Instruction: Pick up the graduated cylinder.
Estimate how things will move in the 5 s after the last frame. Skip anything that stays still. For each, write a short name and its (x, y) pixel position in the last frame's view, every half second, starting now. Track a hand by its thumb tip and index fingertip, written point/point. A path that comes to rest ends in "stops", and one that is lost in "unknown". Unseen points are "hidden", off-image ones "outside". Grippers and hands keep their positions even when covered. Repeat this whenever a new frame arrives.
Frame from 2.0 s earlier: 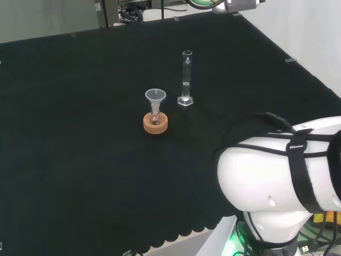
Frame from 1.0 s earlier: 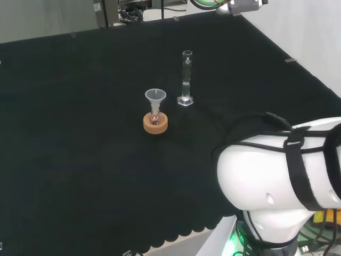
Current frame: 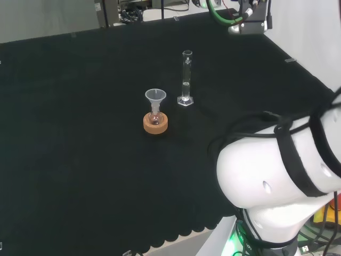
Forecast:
five-fingered robot hand: outside (193, 17)/(207, 3) (192, 36)/(204, 22) (197, 35)/(208, 19) (201, 35)/(211, 15) (203, 39)/(212, 16) (196, 59)/(204, 36) (190, 80)/(196, 56) (187, 82)/(191, 55) (185, 82)/(188, 56) (184, 81)/(184, 57)

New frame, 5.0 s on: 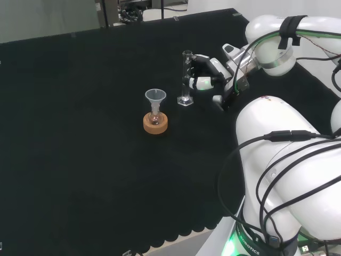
clear glass graduated cylinder: (186, 78) (186, 78) (186, 78) (186, 78) (186, 78) (186, 78) (186, 78) (186, 78) (187, 77) (188, 76) (189, 71)
five-fingered robot hand: (184, 81)/(184, 57) (182, 80)/(182, 58) (182, 81)/(181, 62) (182, 81)/(181, 63) (181, 81)/(180, 63) (181, 79)/(180, 65) (182, 79)/(180, 67) (182, 79)/(180, 68) (182, 79)/(180, 68) (182, 79)/(180, 70) (182, 76)/(178, 66)

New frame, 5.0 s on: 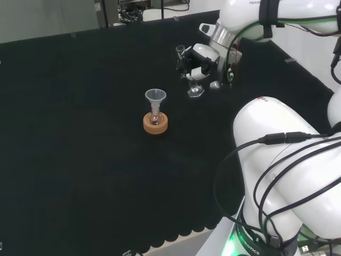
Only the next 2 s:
clear glass graduated cylinder: (189, 71) (189, 71) (191, 69) (195, 69) (198, 70)
five-fingered robot hand: (182, 76)/(178, 66) (183, 77)/(178, 67) (185, 75)/(181, 65) (189, 74)/(184, 65) (191, 75)/(186, 66)

